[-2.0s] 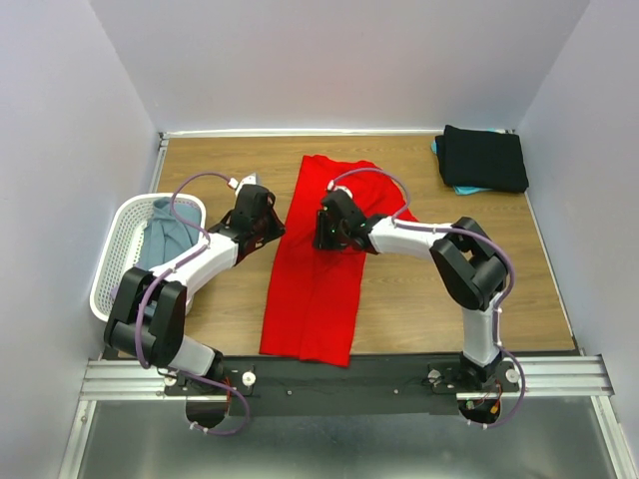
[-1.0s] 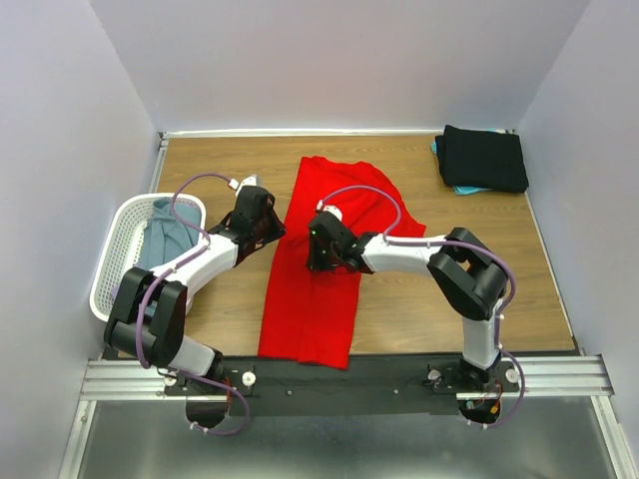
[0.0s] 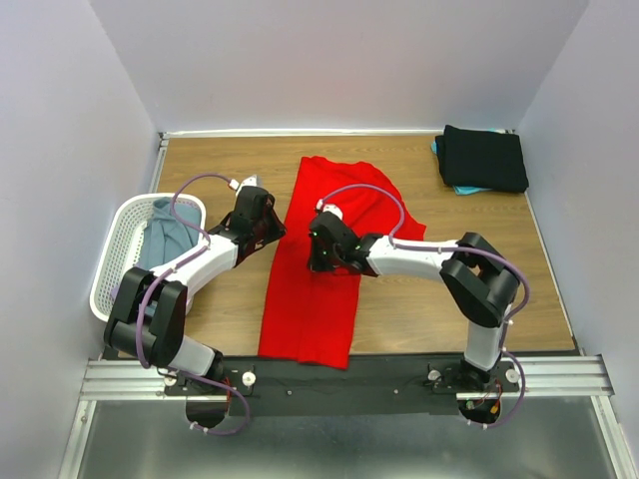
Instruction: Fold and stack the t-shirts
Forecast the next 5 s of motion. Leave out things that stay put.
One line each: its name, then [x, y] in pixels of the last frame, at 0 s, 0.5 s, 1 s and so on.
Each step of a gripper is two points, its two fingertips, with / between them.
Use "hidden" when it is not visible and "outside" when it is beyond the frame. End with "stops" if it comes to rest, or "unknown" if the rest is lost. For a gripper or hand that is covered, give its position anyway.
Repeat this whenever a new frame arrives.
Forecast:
robot's left gripper: [282, 228]/[284, 228] [283, 229]/[285, 228] [311, 244]/[313, 244] [337, 242]/[340, 242] [344, 238]/[347, 238] [352, 228]/[355, 228] [354, 225]/[356, 225] [341, 212]/[344, 211] [324, 216]/[326, 215] [313, 233]/[316, 232] [307, 280]/[311, 279]
robot's right gripper: [308, 265]/[308, 265] [308, 270]/[317, 270] [374, 210]/[390, 216] [406, 225]/[423, 233] [402, 238]/[422, 247] [417, 230]/[417, 230] [422, 222]/[422, 222] [410, 179]/[410, 179] [361, 171]/[361, 171] [340, 171]/[340, 171] [341, 171]/[341, 171]

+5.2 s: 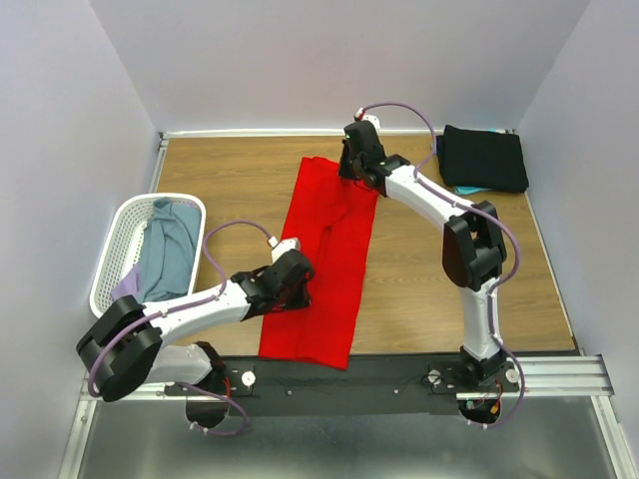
red t-shirt: [321, 260] [327, 258] [342, 247] stops
robot's left gripper: [305, 300]/[310, 299] [315, 301]/[320, 301] [328, 289]/[335, 289] [321, 302]/[327, 302] [325, 310]/[331, 311] [330, 307]/[330, 307] [334, 307]/[334, 307] [335, 309]/[335, 309] [333, 312]/[333, 312] [323, 305]/[329, 305] [309, 249]/[312, 249]
robot's right gripper: [340, 170]/[340, 170] [341, 192]/[341, 192] [363, 183]/[363, 183] [362, 183]/[362, 183] [362, 179]/[362, 179] [362, 171]/[362, 171] [362, 161]/[362, 161] [355, 153]/[355, 153] [343, 153]/[343, 153] [332, 160]/[353, 164] [354, 187]/[369, 191]

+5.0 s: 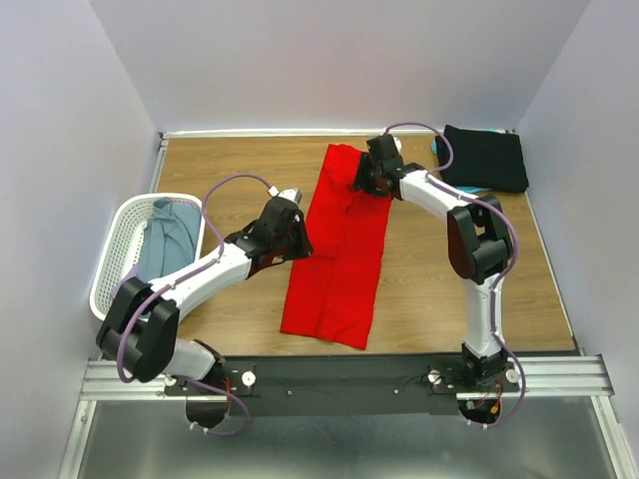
red t-shirt: [340, 249] [346, 238] [352, 228] [357, 218] [357, 218] [357, 218] [357, 218] [357, 219] [355, 224] [353, 231] [352, 222]
robot's left gripper: [309, 249]/[312, 249] [305, 267]/[306, 267] [321, 248]/[324, 248] [317, 286]/[321, 287] [317, 286]/[322, 287] [318, 293]/[320, 293] [320, 294]/[320, 294] [322, 297]/[322, 297] [317, 302]/[317, 302] [316, 309]/[316, 309] [320, 275]/[320, 275]
robot's right gripper: [354, 187]/[369, 191] [363, 188]/[377, 192] [360, 158]/[380, 163] [378, 175]/[400, 181] [372, 251]/[394, 254] [375, 272]/[397, 275] [381, 283]/[401, 286] [389, 296]/[399, 298] [397, 302]/[397, 302] [394, 305]/[394, 305] [380, 274]/[380, 274]

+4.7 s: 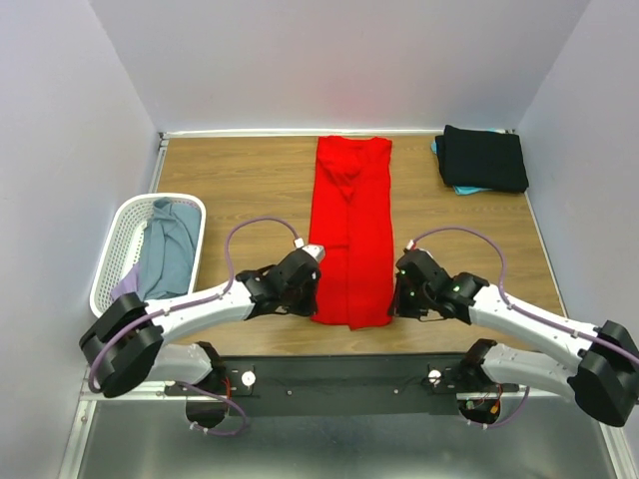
red t-shirt: [352, 235] [351, 216] [349, 206] [349, 204] [349, 206] [349, 207] [346, 216] [343, 225] [343, 228] stops
robot's left gripper: [317, 309]/[317, 309] [321, 242]/[321, 242] [320, 206]/[320, 206] [320, 217]/[320, 217] [316, 250]/[316, 250] [319, 252]/[319, 252] [305, 279]/[305, 279] [291, 297]/[291, 297] [289, 279]/[290, 279] [332, 288]/[333, 289] [333, 302]/[339, 304]
robot's right gripper: [389, 311]/[389, 311] [374, 249]/[374, 249] [385, 207]/[386, 207] [382, 237]/[398, 241] [380, 250]/[396, 255] [383, 246]/[384, 246] [369, 269]/[369, 269] [361, 311]/[369, 310] [381, 289]/[396, 291] [398, 280]/[412, 285] [393, 278]/[407, 283]

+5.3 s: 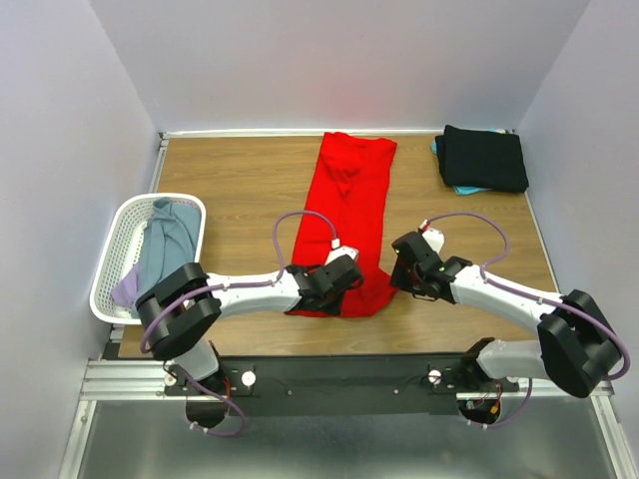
robot's left gripper: [332, 305]/[337, 307] [331, 312]/[331, 312] [327, 315]/[327, 315] [327, 317]/[327, 317] [325, 323]/[327, 324] [330, 307]/[332, 308] [333, 306]/[335, 307] [322, 287]/[324, 288] [308, 274]/[309, 274] [302, 274]/[303, 274] [298, 279]/[302, 278]
robot's right gripper: [393, 279]/[406, 284] [392, 280]/[406, 284] [391, 283]/[402, 287] [393, 286]/[397, 287] [392, 280]/[392, 281] [394, 284]/[400, 286] [402, 290]/[402, 290] [391, 282]/[391, 282] [347, 300]/[347, 300] [319, 317]/[319, 317] [336, 316]/[350, 316]

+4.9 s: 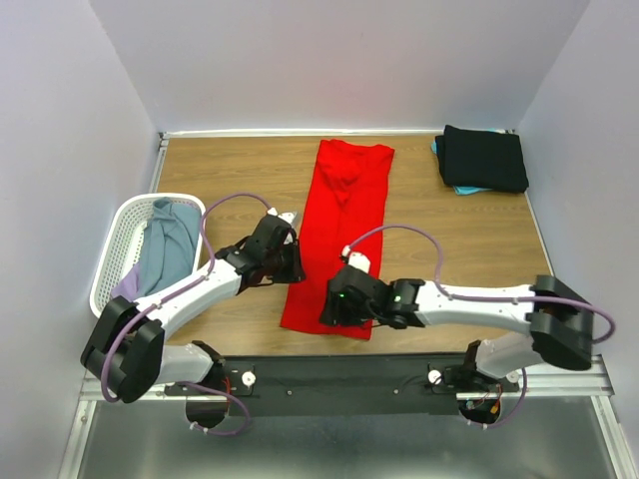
red t-shirt: [338, 242] [338, 242] [341, 242] [348, 242] [352, 244] [351, 250] [350, 230] [352, 218] [353, 213] stops
robot's left gripper: [301, 276]/[305, 276] [282, 293]/[288, 291] [280, 306]/[291, 303] [300, 320]/[309, 318] [313, 331]/[320, 331] [322, 343]/[322, 343] [321, 274]/[321, 274] [324, 229]/[324, 229] [323, 220]/[323, 220] [316, 211]/[320, 209] [329, 205]/[329, 205]
robot's right gripper: [321, 318]/[335, 318] [365, 335]/[379, 336] [356, 329]/[368, 331] [387, 329]/[387, 329] [388, 331]/[388, 331] [382, 338]/[382, 338] [372, 283]/[372, 283] [374, 238]/[374, 238] [381, 219]/[381, 219] [373, 205]/[386, 209] [366, 199]/[381, 203]

